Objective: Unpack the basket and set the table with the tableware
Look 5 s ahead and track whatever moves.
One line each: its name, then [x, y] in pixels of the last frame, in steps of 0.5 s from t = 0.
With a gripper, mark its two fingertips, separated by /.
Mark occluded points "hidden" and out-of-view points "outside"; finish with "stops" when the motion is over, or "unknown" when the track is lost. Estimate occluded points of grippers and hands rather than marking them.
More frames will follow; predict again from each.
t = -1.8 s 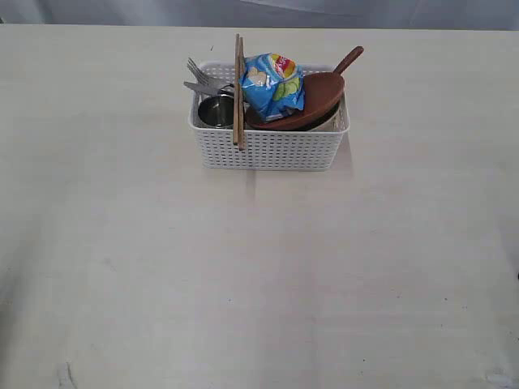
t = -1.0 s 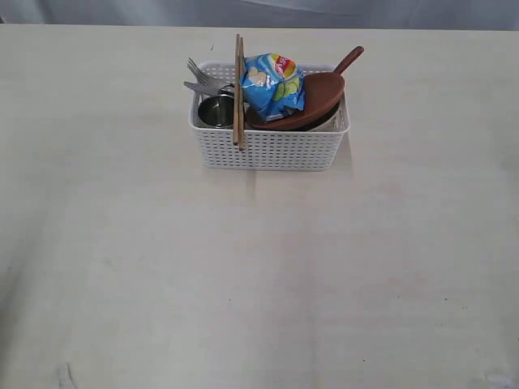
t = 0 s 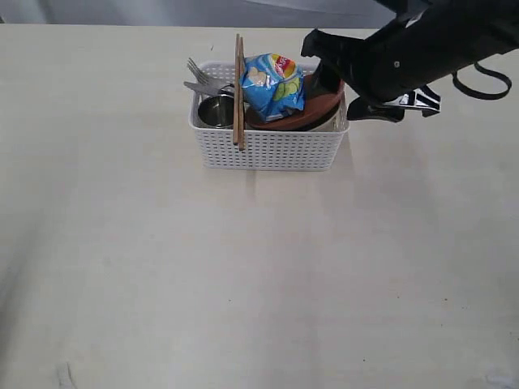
white plastic basket: [269, 118] [269, 118] [269, 118] [250, 133] [238, 143] stops
brown round plate: [297, 102] [297, 102] [297, 102] [284, 99] [274, 60] [365, 41] [421, 51] [409, 115] [405, 123] [399, 131] [392, 133]
blue chip bag: [272, 86] [272, 86] [272, 86] [249, 99] [207, 100] [235, 110] [253, 117] stops
wooden chopstick: [237, 89] [237, 89] [237, 89] [221, 117] [208, 139] stops
wooden chopstick: [242, 93] [242, 93] [242, 93] [229, 119] [215, 139] stops
steel cup: [218, 116] [218, 116] [218, 116] [223, 146] [226, 166] stops
metal table knife: [227, 95] [227, 95] [227, 95] [215, 122] [207, 142] stops
metal fork: [221, 84] [221, 84] [221, 84] [206, 119] [196, 143] stops
pale ceramic bowl: [298, 118] [298, 118] [298, 118] [277, 120] [264, 122] stops
robot's right gripper: [307, 94]/[349, 114] [304, 90]/[344, 111] [295, 101]/[332, 119] [305, 110]/[323, 118] [317, 68]/[323, 72] [369, 15]/[376, 18] [507, 60]/[514, 64] [448, 128]/[453, 132] [437, 125]/[457, 139] [425, 76]/[457, 92] [261, 65]/[307, 69]

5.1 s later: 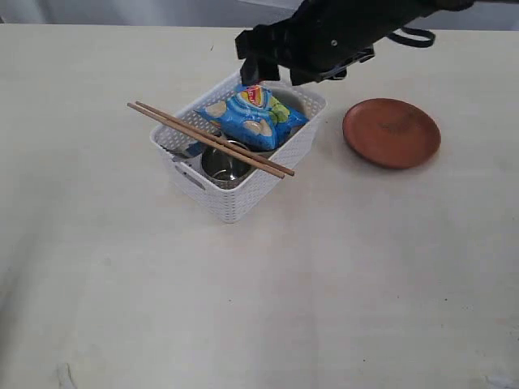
blue chip bag: [253, 117] [253, 118] [254, 120] [292, 56] [367, 89] [415, 123] [409, 122] [402, 121] stops
robot's right gripper: [246, 78]/[292, 79] [230, 115]/[272, 111] [252, 114]/[252, 114] [271, 46]/[272, 46] [419, 68]/[420, 68] [409, 126]/[410, 126] [384, 116]/[406, 115] [377, 73]/[417, 75] [268, 67]/[307, 61] [243, 102]/[277, 89] [199, 107]/[233, 83]

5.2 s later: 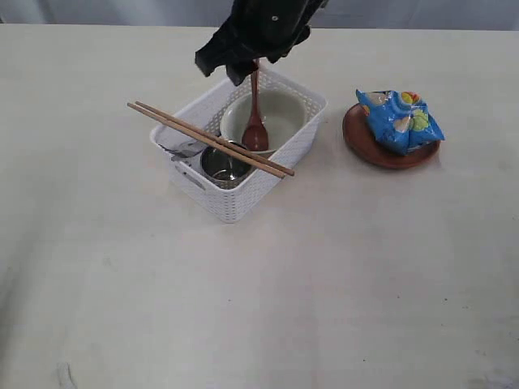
robot's right gripper: [233, 82]/[268, 60] [270, 39]/[306, 26] [229, 6]/outside [145, 171]/[167, 116] [173, 182]/[183, 150] [182, 170]/[183, 164] [181, 159]/[181, 158] [169, 162]/[171, 158] [170, 179]/[180, 144] [178, 160]/[178, 160] [194, 128]/[195, 125]

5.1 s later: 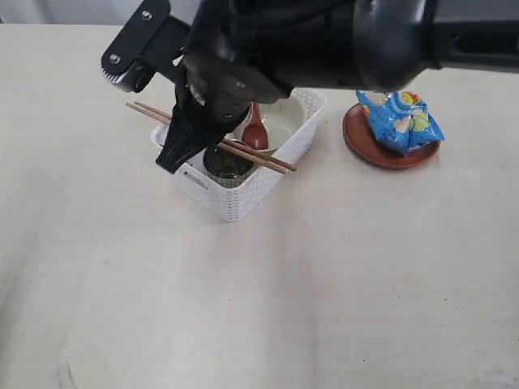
wooden chopstick: [206, 138] [206, 138] [212, 132] [245, 103] [260, 92] stops
wooden chopstick: [215, 136] [215, 136] [220, 131] [249, 100] [267, 79] stops
steel cup: [229, 165] [229, 165] [229, 165] [229, 165] [229, 165] [229, 165] [229, 165] [229, 165] [230, 164] [243, 161] [269, 157]
robot's right gripper: [199, 128]/[210, 111] [184, 139]/[206, 112] [200, 134]/[218, 106] [244, 110]/[264, 85] [261, 100]/[270, 90] [265, 95]/[267, 93] [256, 94]/[277, 71] [217, 141]/[243, 123] [235, 166]/[257, 148] [243, 155]/[246, 153] [243, 103]/[246, 101]

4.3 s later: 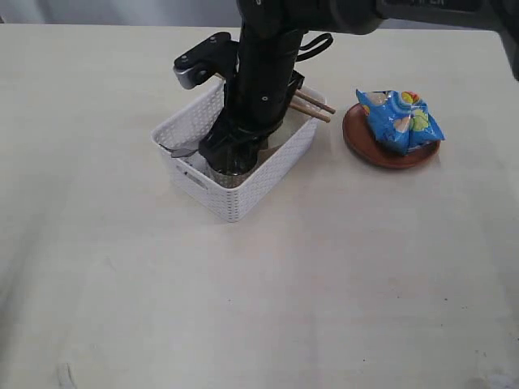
steel cup: [232, 163] [259, 159] [285, 155] [293, 197] [298, 210] [298, 195] stops
robot's right gripper: [243, 156]/[246, 154] [238, 124]/[241, 122] [277, 76]/[280, 73] [314, 197]/[317, 194] [335, 184]/[338, 181] [315, 176]/[319, 174] [301, 155]/[331, 140] [225, 102]/[235, 61] [208, 150]/[204, 114] [205, 163]/[197, 130] [191, 149]/[187, 135]

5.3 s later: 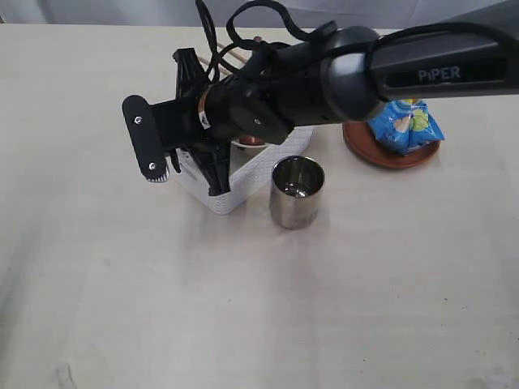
metal table knife: hidden hidden hidden hidden [175, 76] [220, 189] [264, 302] [282, 279] [274, 301] stops
metal fork: hidden [206, 143] [211, 143] [217, 143] stops
robot's right gripper: [184, 137]/[183, 135] [178, 110]/[178, 109] [158, 65]/[158, 63] [120, 40]/[120, 38] [143, 36]/[144, 34] [226, 201]/[227, 200] [227, 254]/[228, 253] [243, 229]/[244, 229] [234, 244]/[262, 224] [294, 332]/[317, 296] [269, 340]/[291, 306]

